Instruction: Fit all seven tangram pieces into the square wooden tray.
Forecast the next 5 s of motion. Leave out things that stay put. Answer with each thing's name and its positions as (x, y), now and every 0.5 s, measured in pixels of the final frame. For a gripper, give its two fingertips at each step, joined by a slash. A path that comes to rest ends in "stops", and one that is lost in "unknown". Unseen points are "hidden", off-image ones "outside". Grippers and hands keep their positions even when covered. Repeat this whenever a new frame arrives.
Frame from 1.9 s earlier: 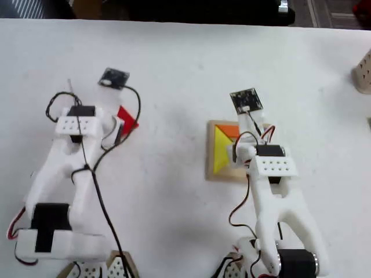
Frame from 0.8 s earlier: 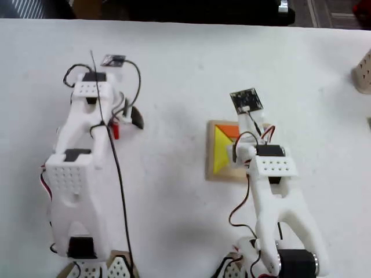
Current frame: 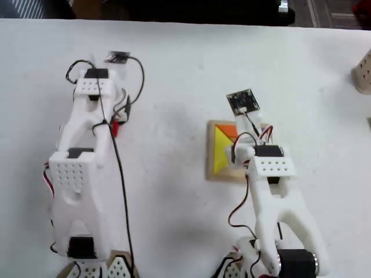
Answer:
large red triangle tangram piece: (111, 119) (110, 119) (115, 127) (166, 131) (225, 137) (231, 148) (236, 150) (240, 153) stops
left gripper: (106, 122)/(118, 123) (106, 122)/(115, 123) (111, 129)/(119, 131) (161, 134)/(168, 139) (217, 142)/(223, 148) (218, 147)/(226, 152) (184, 135)/(205, 139) (151, 124)/(183, 127) (134, 119)/(152, 120) (127, 117)/(134, 119) (125, 117)/(132, 118)
right gripper: (249, 152)/(243, 154) (254, 152)/(248, 154) (264, 153)/(258, 154) (275, 156)/(268, 157) (289, 165)/(283, 165) (290, 166)/(284, 166) (291, 166)/(284, 166) (291, 166)/(285, 166) (273, 165)/(267, 166) (260, 162)/(253, 164) (261, 158)/(255, 159)

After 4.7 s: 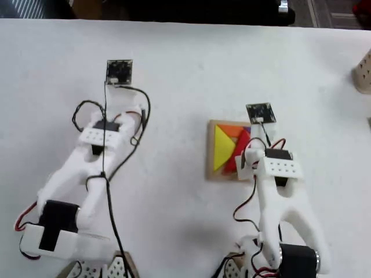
large red triangle tangram piece: (242, 153) (242, 151) (242, 151) (242, 151) (250, 147) (256, 145) (256, 145) (256, 145) (251, 152) (246, 165) (244, 169)
right gripper: (259, 161)/(252, 162) (263, 156)/(256, 157) (244, 151)/(237, 152) (231, 149)/(225, 150) (252, 151)/(246, 152) (266, 148)/(260, 148) (264, 136)/(257, 137) (261, 125)/(254, 126) (256, 132)/(249, 134) (248, 145)/(242, 146) (247, 153)/(240, 155)

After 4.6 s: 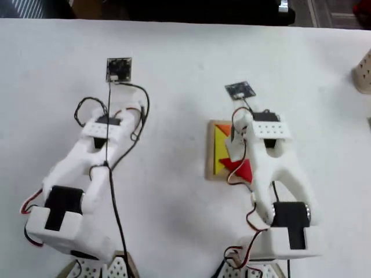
left gripper: (124, 115)/(131, 116) (124, 115)/(131, 116) (124, 115)/(131, 116) (123, 114)/(130, 115) (122, 114)/(129, 114) (122, 114)/(129, 114) (122, 114)/(129, 114) (122, 114)/(129, 114) (113, 115)/(120, 115) (93, 138)/(100, 138) (85, 173)/(91, 173)
right gripper: (246, 147)/(240, 149) (247, 155)/(240, 157) (247, 177)/(241, 179) (256, 183)/(250, 185) (265, 170)/(259, 172) (262, 164)/(256, 166) (252, 165)/(245, 167) (250, 165)/(243, 166) (253, 169)/(247, 170) (246, 174)/(239, 176) (237, 179)/(224, 181)

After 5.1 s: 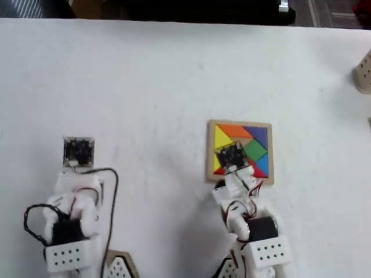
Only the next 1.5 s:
left gripper: (83, 180)/(90, 181) (85, 192)/(92, 193) stops
right gripper: (236, 180)/(220, 182) (238, 190)/(223, 195) stops

